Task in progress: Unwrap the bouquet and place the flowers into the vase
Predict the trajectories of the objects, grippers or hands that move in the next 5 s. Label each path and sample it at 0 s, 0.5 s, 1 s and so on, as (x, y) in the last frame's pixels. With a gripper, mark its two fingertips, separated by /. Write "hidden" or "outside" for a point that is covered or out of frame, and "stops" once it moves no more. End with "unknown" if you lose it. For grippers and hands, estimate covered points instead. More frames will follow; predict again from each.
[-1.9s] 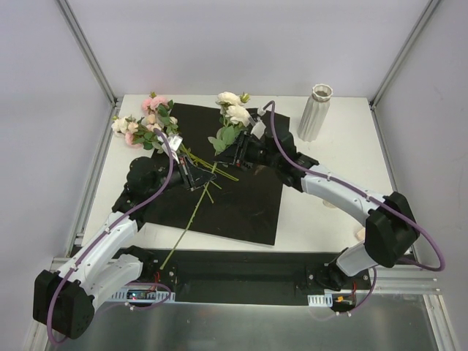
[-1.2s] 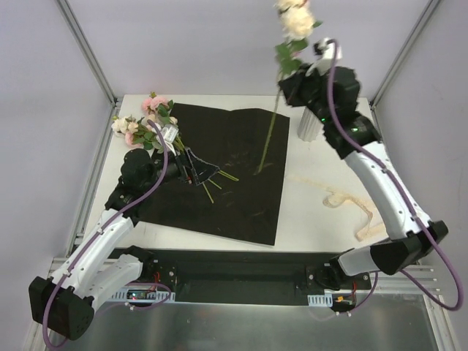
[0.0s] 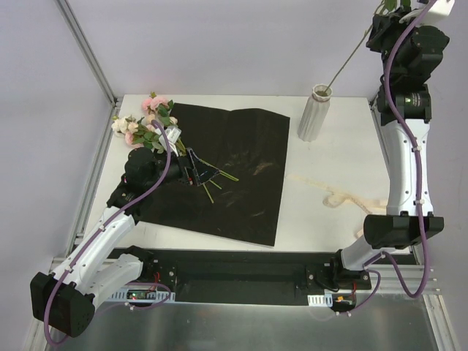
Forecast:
cream rose stem: (365, 38) (355, 44) (345, 53) (350, 51) (345, 51) stops
robot's left gripper: (206, 166)/(218, 169) (206, 167)/(218, 169) (206, 168)/(218, 170) (206, 169)/(218, 171) (192, 174)/(205, 167) (186, 170)/(193, 160) (195, 177)/(203, 169) (183, 138)/(189, 133) (194, 163)/(202, 158) (197, 175)/(200, 173) (196, 161)/(196, 161)
robot's right gripper: (380, 14)/(380, 14) (359, 35)/(359, 35) (339, 62)/(342, 62) (335, 68)/(354, 72) (248, 141)/(264, 140) (229, 155)/(243, 152) (232, 152)/(246, 149) (236, 149)/(249, 147) stops

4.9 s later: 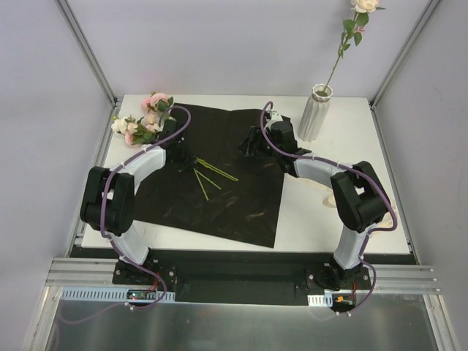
pink rose stem: (176, 143) (177, 94) (193, 106) (209, 118) (215, 125) (233, 116) (279, 84) (326, 52) (354, 33) (350, 39) (347, 43)
robot's left gripper: (196, 167)/(196, 167) (193, 135)/(193, 135) (199, 162)/(199, 162) (206, 175)/(206, 175) (208, 178)/(208, 178) (209, 180)/(209, 180) (204, 178)/(213, 182) stops
robot's right gripper: (239, 147)/(251, 148) (236, 151)/(247, 152) (224, 134)/(236, 134) (211, 130)/(221, 129) (210, 123)/(219, 123) (213, 121)/(218, 121) (219, 111)/(219, 111) (316, 44)/(316, 44) outside (367, 12)/(367, 12) (345, 38)/(348, 38)

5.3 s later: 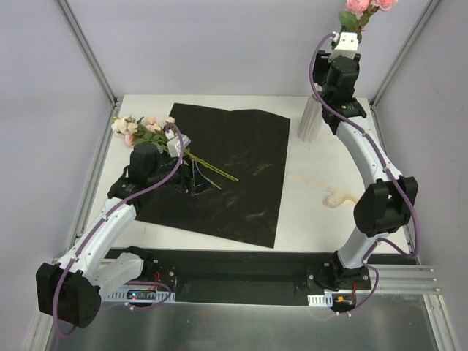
pink rose stem with two blooms: (178, 152) (178, 152) (178, 152) (178, 152) (178, 151) (174, 149) (166, 147) (159, 145) (162, 151) (173, 161) (170, 159)
white rose stem: (167, 149) (167, 149) (167, 149) (167, 149) (168, 148) (166, 145) (163, 139) (159, 134) (167, 141) (183, 154) (188, 150)
robot's left gripper: (203, 179)/(213, 184) (203, 179)/(213, 183) (186, 184)/(196, 180) (175, 167)/(180, 160) (181, 156)/(182, 153) (179, 152)/(179, 152) (166, 153)/(166, 153) (165, 150)/(165, 150) (177, 163)/(177, 163) stops
robot's right gripper: (322, 64)/(342, 66) (270, 118)/(292, 118) (222, 178)/(240, 170) (230, 174)/(248, 167) (231, 171)/(249, 165) (232, 171)/(250, 165) (232, 170)/(251, 165) (233, 171)/(251, 167) (227, 175)/(244, 169) (190, 174)/(204, 164) (195, 165)/(196, 165)

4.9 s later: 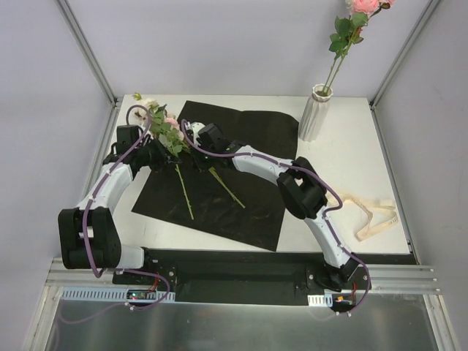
pink rose stem with two blooms: (175, 161) (139, 146) (167, 151) (195, 155) (207, 161) (205, 161) (203, 161) (217, 152) (308, 88) (347, 52) (342, 60)
white rose stem: (186, 150) (195, 152) stops
robot's left gripper: (180, 160)/(180, 160) (146, 148)/(146, 148) (172, 150)/(172, 150) (210, 159)/(210, 159) (214, 167)/(214, 167) (210, 169)/(210, 169) (207, 167)/(207, 167) (208, 171)/(210, 172) (204, 172)/(213, 176) (204, 176)/(212, 180) (205, 177)/(212, 180)
robot's right gripper: (194, 166)/(196, 165) (191, 158)/(203, 152) (216, 155)/(233, 151) (218, 158)/(227, 158) (208, 149)/(212, 151) (204, 152)/(211, 154) (208, 155)/(221, 159) (207, 154)/(208, 154) (310, 85)/(313, 85) (362, 21)/(365, 22) (359, 14)/(359, 14)

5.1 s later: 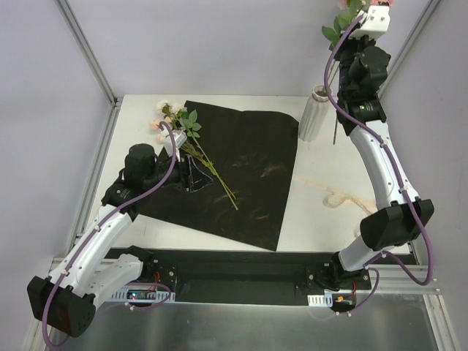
pink rose stem with two blooms: (341, 62) (337, 79) (306, 108) (305, 114) (298, 116) (283, 118) (282, 124) (291, 125) (317, 86) (344, 43) (343, 60)
robot's left gripper: (205, 176)/(212, 179) (233, 146)/(238, 147) (294, 124)/(292, 125) (322, 135)/(321, 135) (308, 150)/(308, 150) (288, 162)/(288, 162) (282, 169)/(282, 169) (275, 165)/(279, 170) (229, 159)/(241, 171) (220, 172)/(234, 182) (222, 173)/(236, 182)
robot's right gripper: (350, 25)/(350, 25) (336, 42)/(336, 42) (302, 78)/(302, 78) (305, 85)/(305, 85) (301, 96)/(322, 96) (279, 129)/(294, 124) (274, 132)/(284, 128) (278, 130)/(278, 130) (336, 60)/(336, 60) (348, 21)/(348, 21) (337, 56)/(337, 56)

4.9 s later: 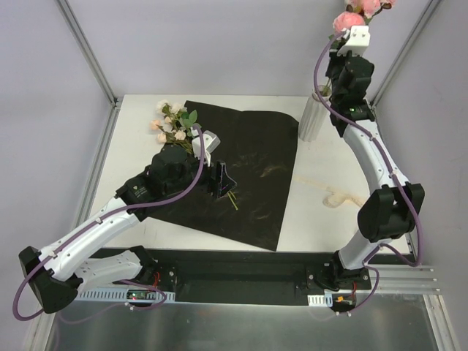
pink rose stem with two blooms: (342, 60) (347, 67) (347, 75) stops
white rose stem: (198, 150) (198, 150) (198, 150) (198, 150) (198, 150) (198, 150) (199, 148) (199, 136) (194, 101) (210, 141) (212, 146)
robot's left gripper: (222, 173)/(236, 183) (221, 173)/(235, 182) (209, 168)/(227, 171) (190, 166)/(197, 159) (200, 136)/(204, 132) (199, 146)/(203, 144) (201, 151)/(203, 150) (204, 136)/(204, 136) (200, 106)/(200, 106) (209, 164)/(209, 164) (210, 168)/(210, 168)
robot's right gripper: (340, 50)/(340, 50) (319, 78)/(345, 80) (276, 153)/(300, 154) (244, 196)/(265, 191) (241, 193)/(261, 188) (241, 193)/(261, 188) (241, 193)/(261, 188) (241, 194)/(261, 188) (243, 195)/(263, 189) (222, 161)/(239, 152) (198, 158)/(210, 154)

